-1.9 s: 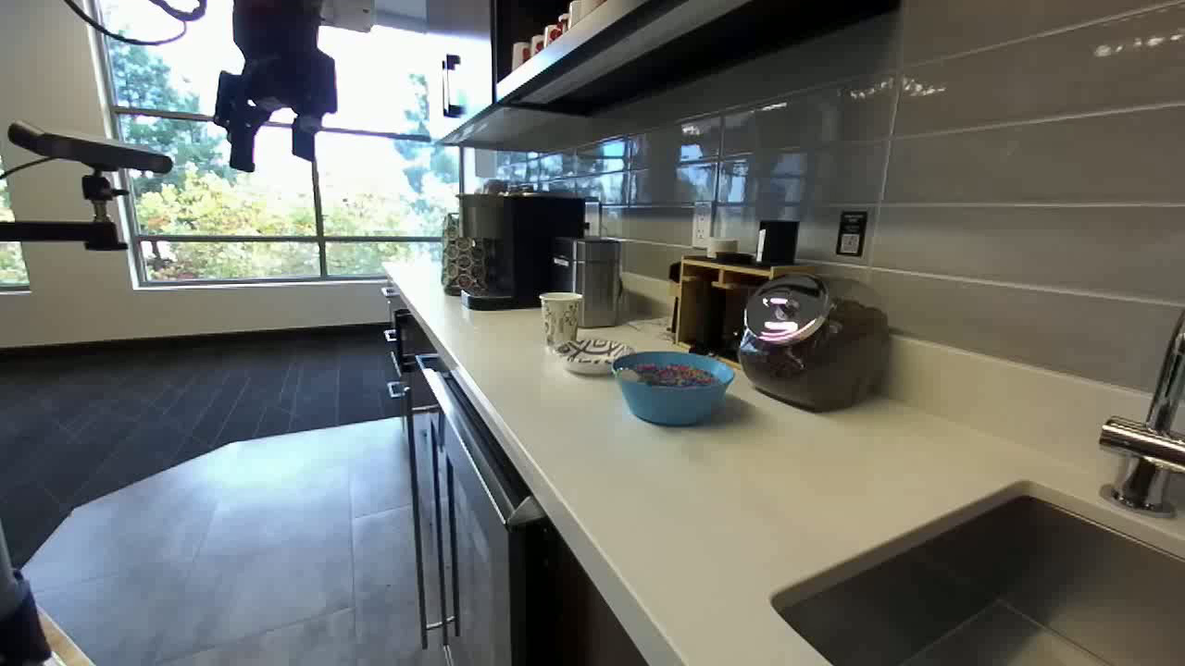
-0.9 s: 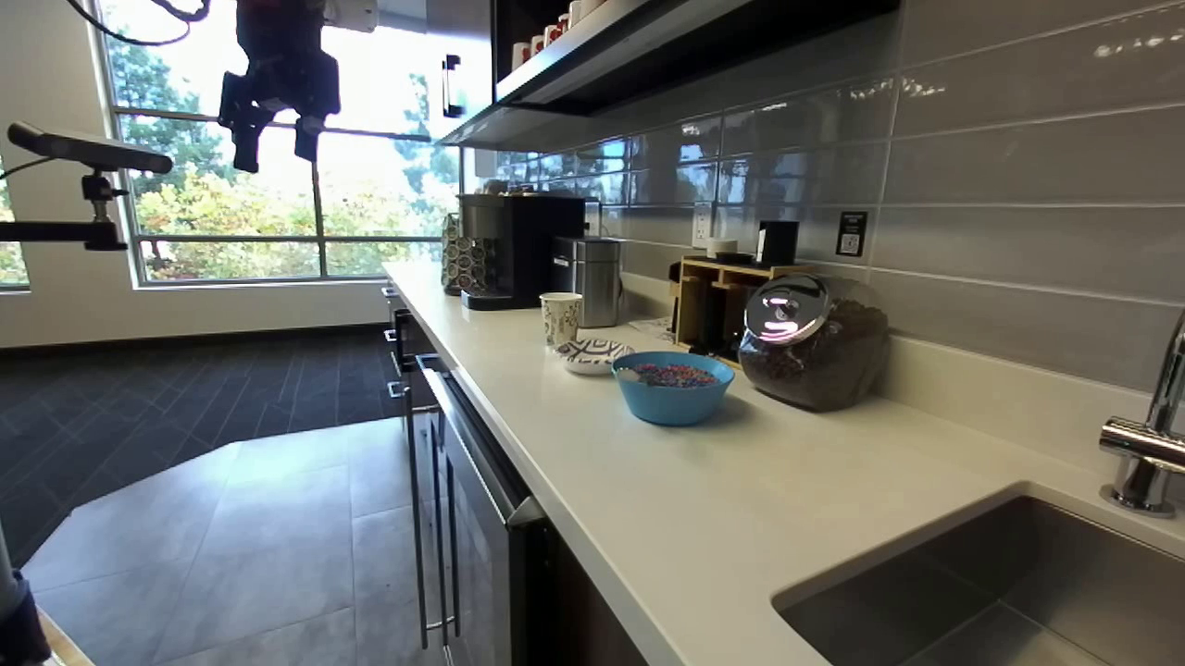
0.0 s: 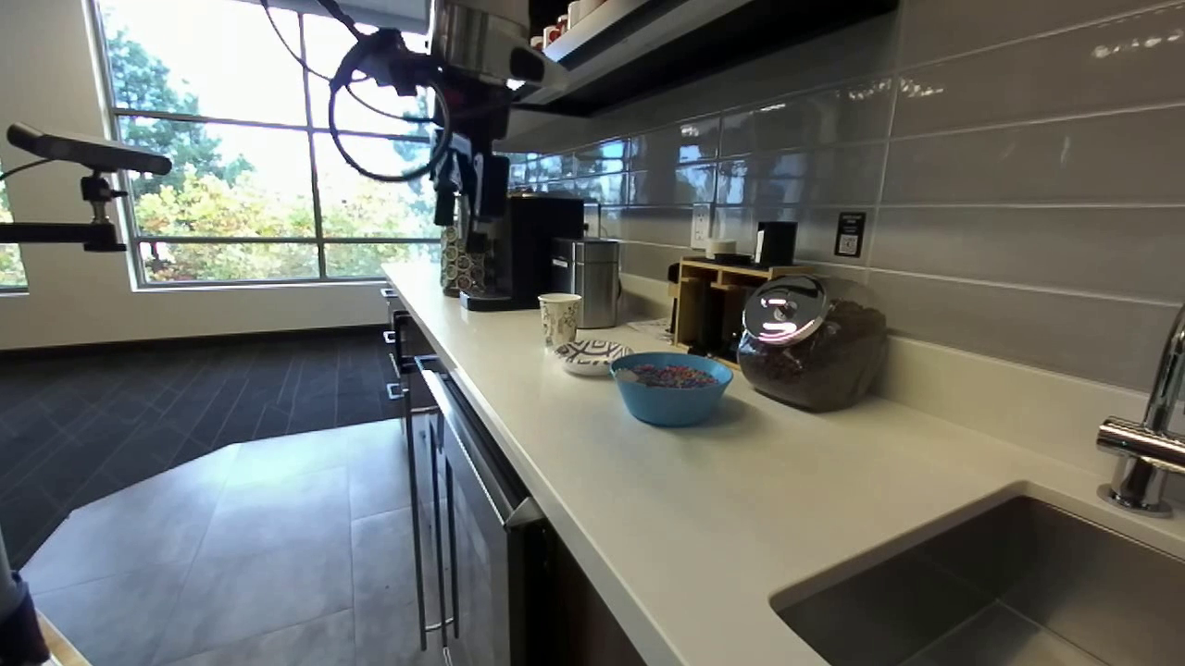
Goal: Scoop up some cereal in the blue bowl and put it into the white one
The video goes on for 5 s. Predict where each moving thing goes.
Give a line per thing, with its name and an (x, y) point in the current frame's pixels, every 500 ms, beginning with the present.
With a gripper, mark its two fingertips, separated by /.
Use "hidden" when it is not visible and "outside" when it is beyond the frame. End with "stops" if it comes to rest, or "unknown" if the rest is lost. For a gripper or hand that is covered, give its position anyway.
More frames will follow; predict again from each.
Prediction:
gripper: (478, 254)/(448, 229) (534, 330)/(519, 282) (557, 361)/(544, 309) (609, 387)/(599, 333) (629, 403)/(622, 355) (639, 393)/(635, 373) (640, 395)/(637, 379) (626, 394)/(624, 377) (627, 377)/(627, 373) (625, 368)/(625, 365) (615, 361)/(615, 358)

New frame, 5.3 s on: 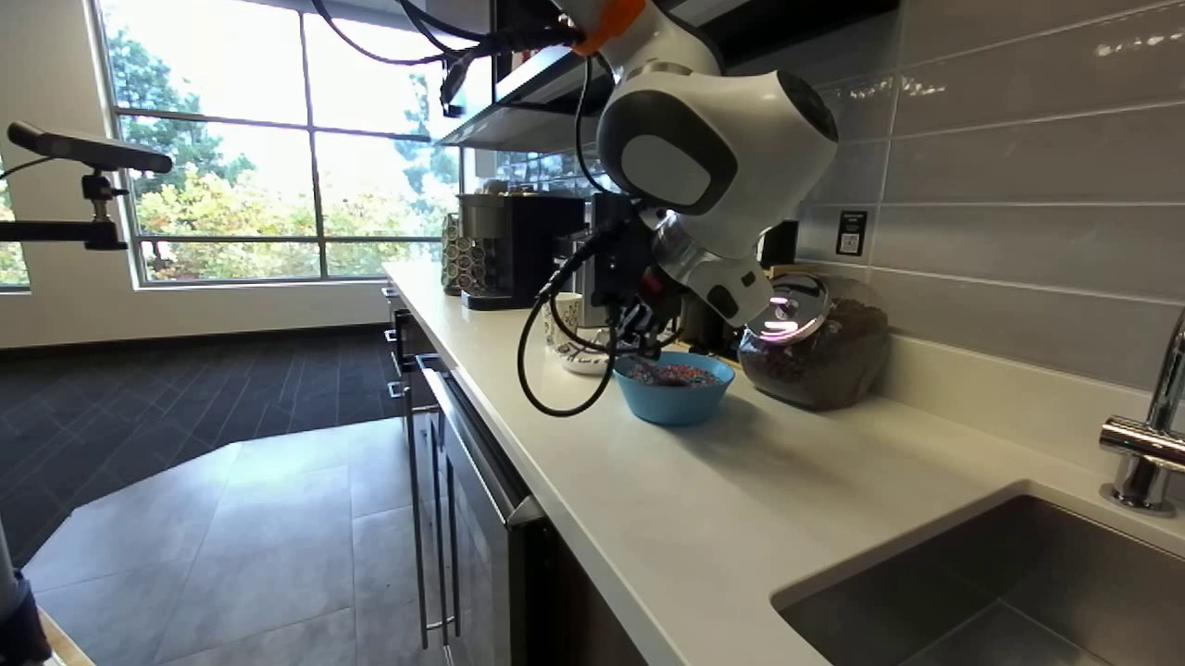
metal spoon: (646, 368) (646, 370) (646, 374) hidden hidden hidden hidden hidden (585, 307) (584, 319) (582, 332)
gripper: (612, 356)/(612, 353) (610, 359)/(611, 355) (607, 359)/(607, 356) (601, 352)/(601, 349) (600, 326)/(600, 322) (590, 293)/(591, 290) (564, 279)/(564, 276) (549, 286)/(549, 283) (544, 301)/(544, 298) (558, 321)/(558, 318) (553, 340)/(553, 338)

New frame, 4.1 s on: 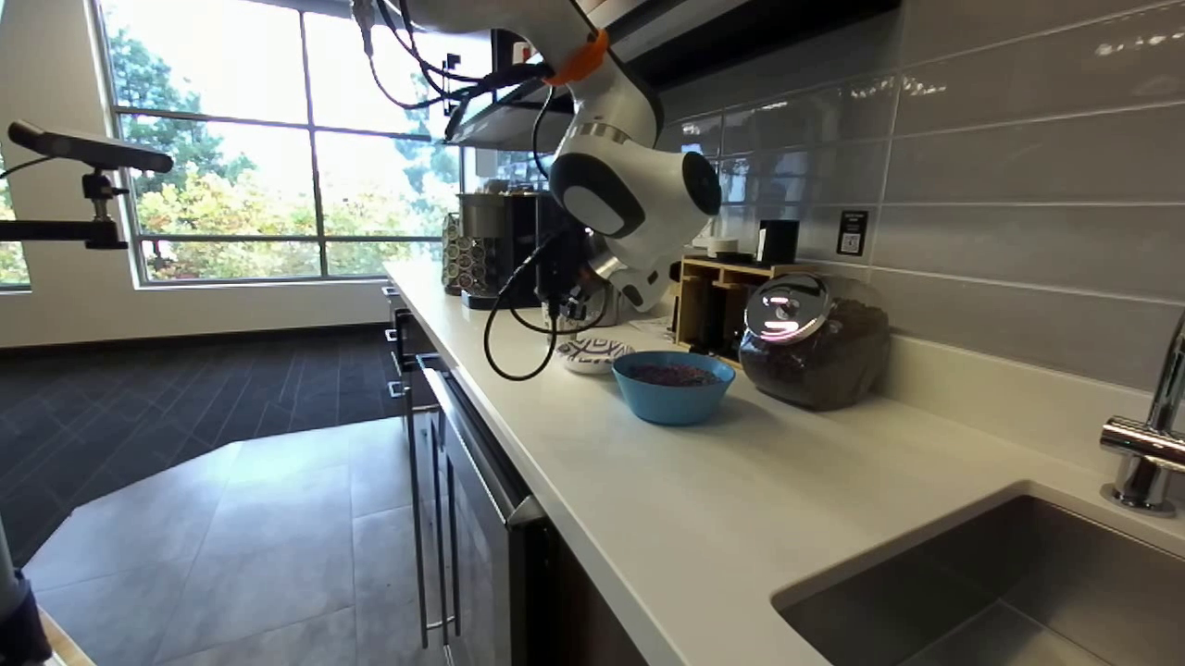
metal spoon: (585, 307) (584, 320) (582, 333) (579, 339) (571, 330) (564, 321) (581, 306) (610, 290) (621, 314) (632, 333) (640, 342)
gripper: (545, 303)/(545, 301) (559, 324)/(558, 321) (553, 342)/(553, 340) (558, 339)/(557, 338) (548, 339)/(547, 338) (545, 332)/(544, 331) (542, 291)/(541, 289) (581, 283)/(581, 280) (594, 302)/(595, 299) (596, 322)/(597, 319) (606, 328)/(607, 325)

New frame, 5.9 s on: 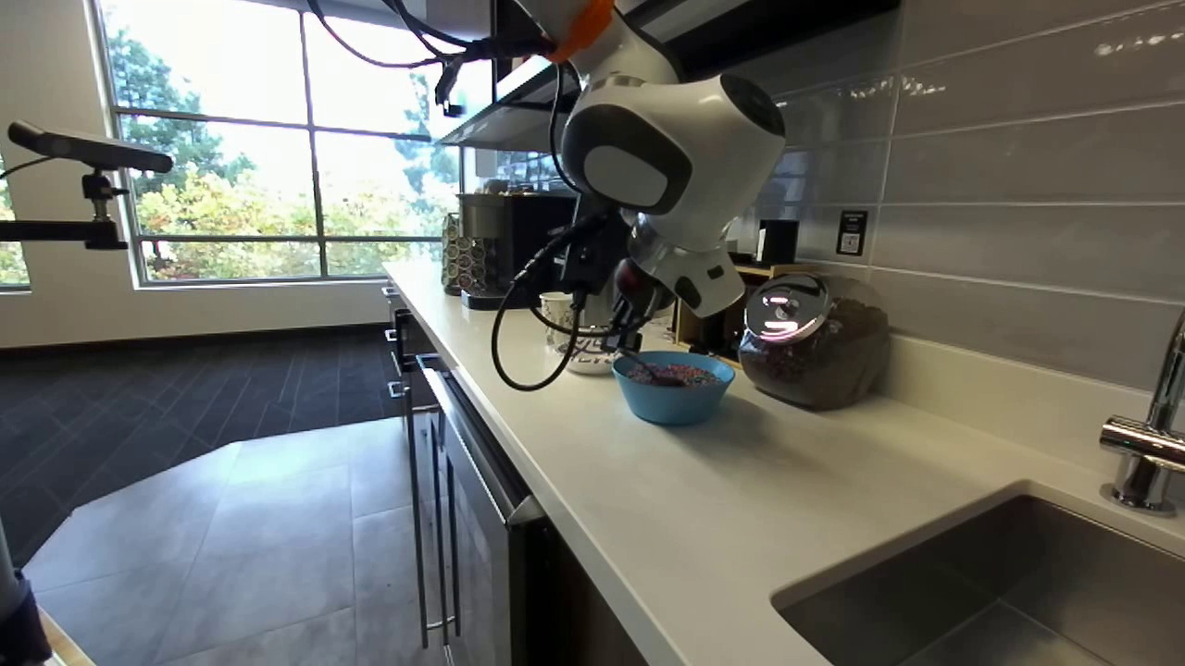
metal spoon: (637, 361) (637, 365) (644, 372) (650, 381) hidden hidden hidden hidden hidden hidden hidden
gripper: (606, 352)/(606, 349) (606, 354)/(606, 351) (610, 359)/(611, 356) (609, 368)/(610, 365) (610, 378)/(610, 375) (610, 383)/(610, 379) (611, 385)/(611, 382) (612, 388)/(612, 384) (610, 381)/(610, 377) (608, 358)/(608, 354) (594, 322)/(594, 318)

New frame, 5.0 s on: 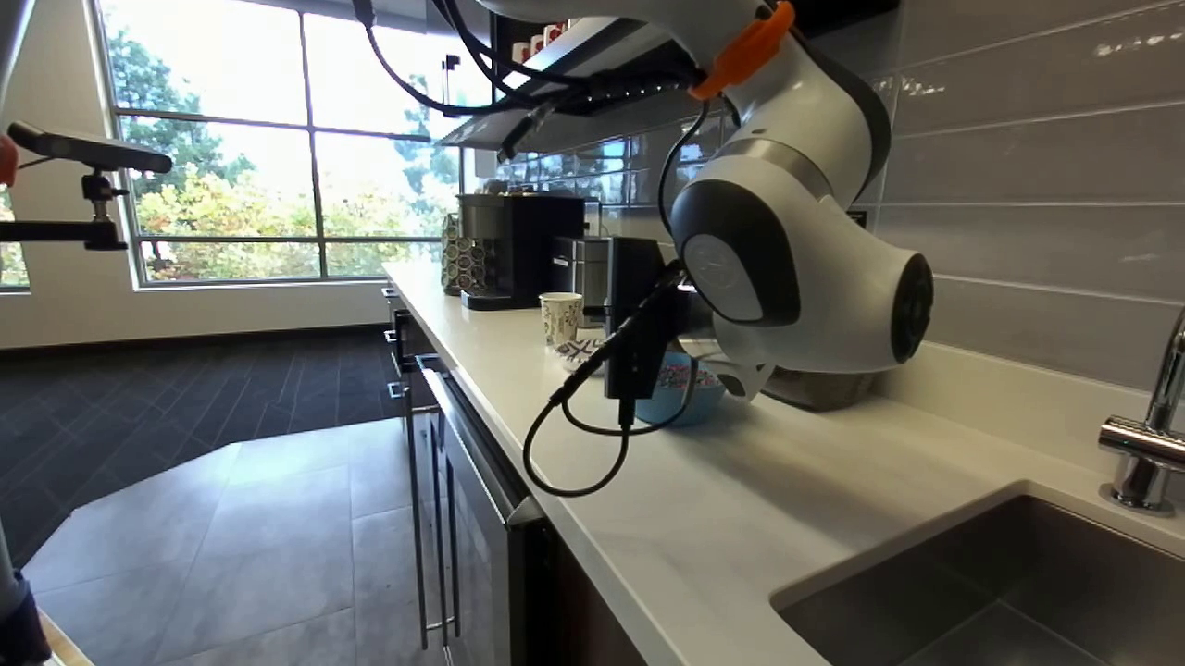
metal spoon: hidden hidden hidden hidden (578, 335) (576, 345) (575, 349) (571, 346) (566, 328) (565, 288) (573, 258)
gripper: (594, 322)/(594, 318) (572, 292)/(572, 289) (534, 277)/(534, 274) (533, 293)/(533, 291) (541, 317)/(541, 314) (551, 334)/(550, 331) (553, 347)/(553, 345) (545, 348)/(544, 346) (538, 341)/(537, 339) (534, 305)/(533, 304) (545, 250)/(545, 248)

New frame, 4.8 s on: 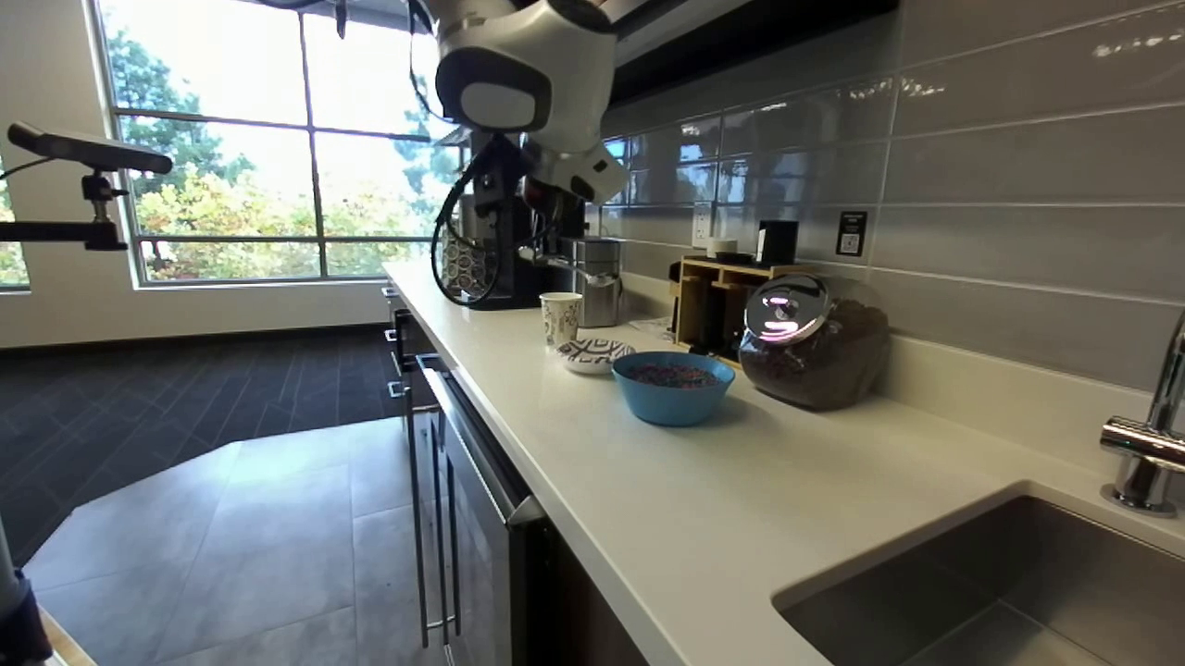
metal spoon: (565, 265) (581, 255) (589, 261) (601, 275) (620, 299) (630, 325) (638, 342) (644, 353) (647, 358) (648, 364) (650, 369)
gripper: (539, 267)/(539, 264) (549, 241)/(550, 238) (553, 243)/(554, 240) (559, 249)/(561, 246) (594, 263)/(596, 261) (610, 290)/(613, 288) (615, 313)/(618, 311) (625, 322)/(628, 320) (624, 327)/(627, 325) (622, 333)/(624, 331) (621, 338)/(623, 336)

